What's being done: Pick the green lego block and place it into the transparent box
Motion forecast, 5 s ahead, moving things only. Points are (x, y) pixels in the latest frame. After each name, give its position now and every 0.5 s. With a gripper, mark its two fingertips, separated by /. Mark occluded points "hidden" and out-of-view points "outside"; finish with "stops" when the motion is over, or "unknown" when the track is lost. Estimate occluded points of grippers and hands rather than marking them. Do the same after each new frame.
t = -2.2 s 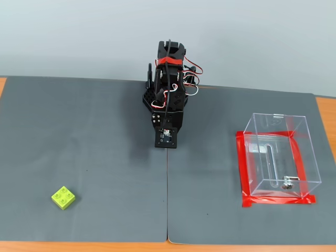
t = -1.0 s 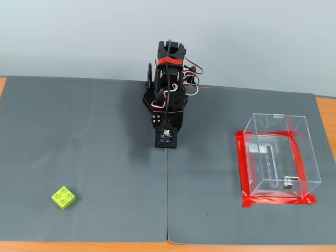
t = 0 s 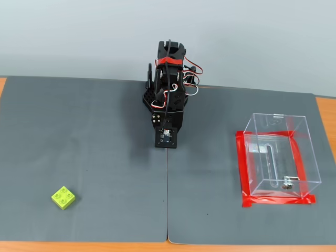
gripper: (164, 149)/(164, 148) (164, 149)/(164, 148) (164, 151)/(164, 151) (165, 152)/(165, 152) (149, 161)/(148, 161) (96, 155)/(95, 154) (71, 171)/(71, 171) (70, 187)/(65, 184) (76, 192)/(58, 181) (70, 202)/(53, 191) (68, 207)/(51, 196)

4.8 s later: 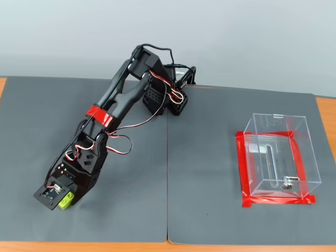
green lego block: (64, 198) (64, 198) (63, 198) (64, 201) (64, 201) (62, 200) (61, 187) (111, 188) (169, 177) (232, 158) (295, 140)
gripper: (69, 205)/(52, 194) (69, 208)/(52, 197) (69, 208)/(52, 197) (69, 207)/(59, 201) (69, 207)/(60, 202) (68, 206)/(60, 201) (66, 193)/(57, 187) (94, 188)/(82, 183) (187, 186)/(175, 186) (265, 164)/(257, 169) (301, 135)/(297, 142)

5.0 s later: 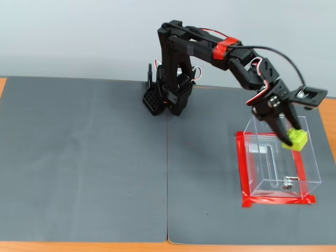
green lego block: (295, 140) (300, 139) (300, 137) (295, 144) (283, 163) (280, 167) stops
gripper: (301, 135)/(297, 142) (306, 134)/(303, 140) (307, 130)/(306, 137) (306, 131)/(305, 138) (306, 133)/(303, 146) (305, 134)/(304, 136) (298, 131)/(298, 131) (236, 128)/(236, 128) (187, 112)/(187, 112) (182, 112)/(182, 112) (168, 141)/(168, 141)

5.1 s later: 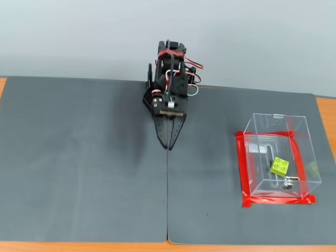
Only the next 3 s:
gripper: (167, 148)/(167, 148) (164, 161)/(164, 161) (164, 154)/(164, 154) (168, 149)/(168, 149) stops

